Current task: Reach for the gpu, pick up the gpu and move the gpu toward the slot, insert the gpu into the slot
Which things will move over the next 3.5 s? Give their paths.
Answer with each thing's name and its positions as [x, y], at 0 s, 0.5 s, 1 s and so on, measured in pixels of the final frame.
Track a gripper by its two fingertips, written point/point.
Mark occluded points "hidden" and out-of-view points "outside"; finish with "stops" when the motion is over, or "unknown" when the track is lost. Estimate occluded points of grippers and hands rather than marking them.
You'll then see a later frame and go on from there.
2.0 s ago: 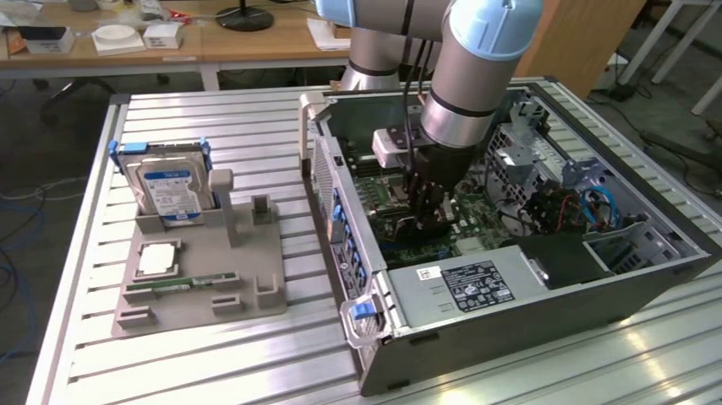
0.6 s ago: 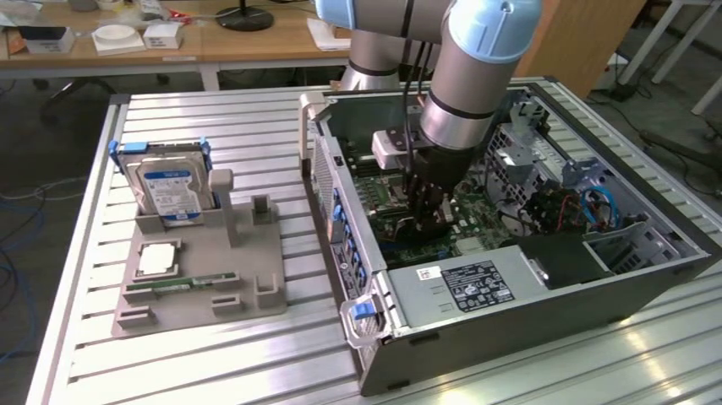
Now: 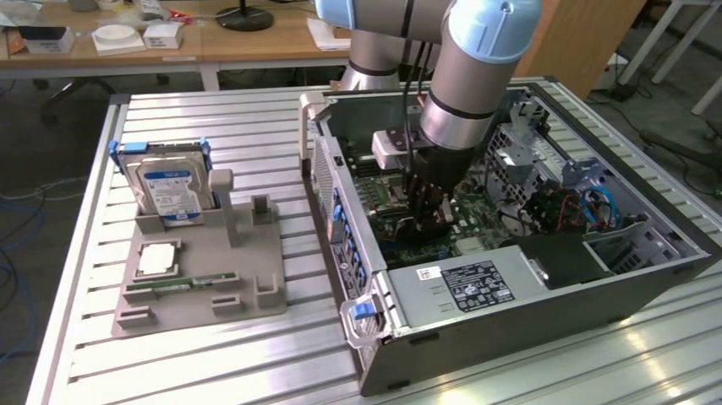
gripper: [410, 226]/[414, 234] [410, 226]/[414, 235] [408, 222]/[416, 237] [410, 219]/[417, 235] [411, 214]/[419, 229] [413, 207]/[421, 223] [415, 207]/[421, 219] [417, 212]/[418, 214]

